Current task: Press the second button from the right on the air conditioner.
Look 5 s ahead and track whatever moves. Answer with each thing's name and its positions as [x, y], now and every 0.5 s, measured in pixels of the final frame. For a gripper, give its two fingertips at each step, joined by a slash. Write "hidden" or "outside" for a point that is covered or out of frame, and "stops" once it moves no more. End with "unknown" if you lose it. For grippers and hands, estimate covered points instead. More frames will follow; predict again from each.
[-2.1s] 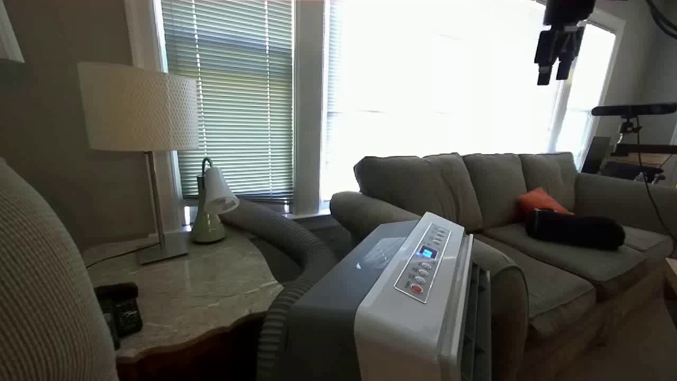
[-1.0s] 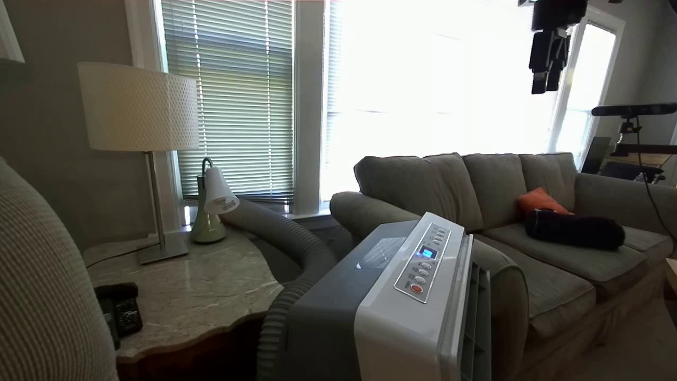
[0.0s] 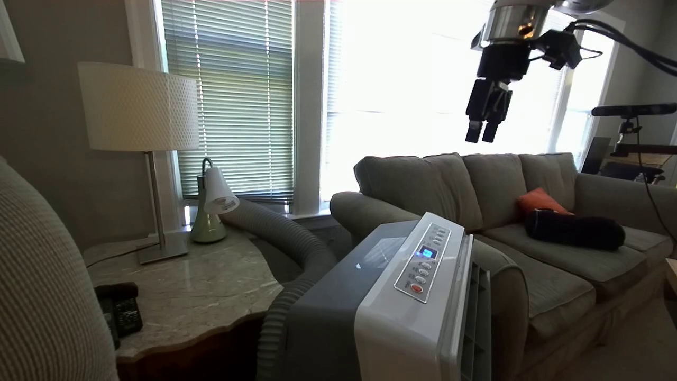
gripper: [487, 142]/[472, 142] [476, 174]/[458, 177] [475, 175]/[456, 179] [470, 181]/[451, 185] [461, 200]/[447, 205] [446, 216]/[443, 217] [442, 224]/[442, 224] [444, 233]/[444, 233] [444, 235]/[443, 236] stops

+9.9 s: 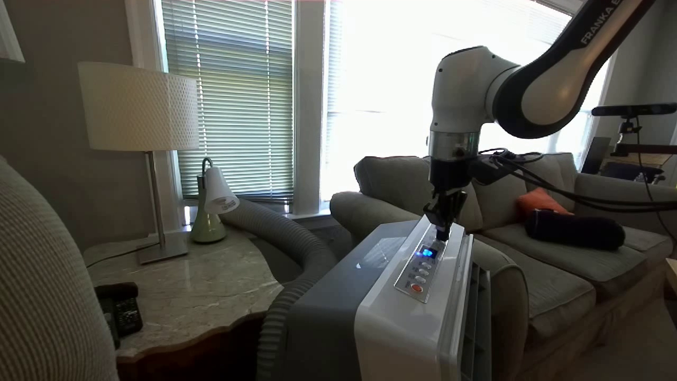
gripper: [443, 239]/[443, 240] [446, 229]/[446, 229] [452, 221]/[452, 221] [453, 222]/[452, 222] [454, 226]/[454, 226] [449, 233]/[449, 233] [445, 237]/[445, 237] [442, 239]/[441, 239] [441, 239]/[441, 239] [448, 222]/[443, 225] [471, 192]/[458, 201]

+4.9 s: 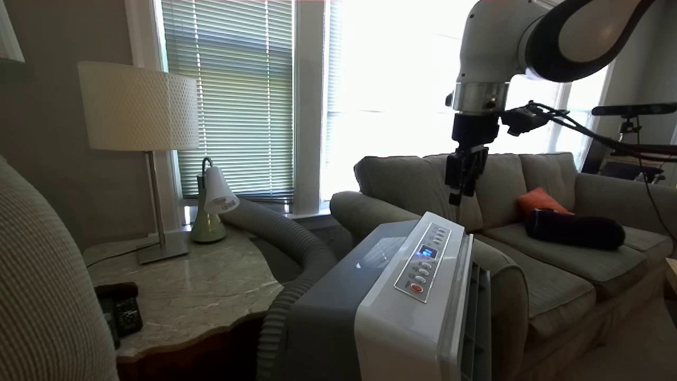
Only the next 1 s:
gripper: [467, 196]/[455, 205] [495, 170]/[480, 179] [507, 158]/[492, 165]

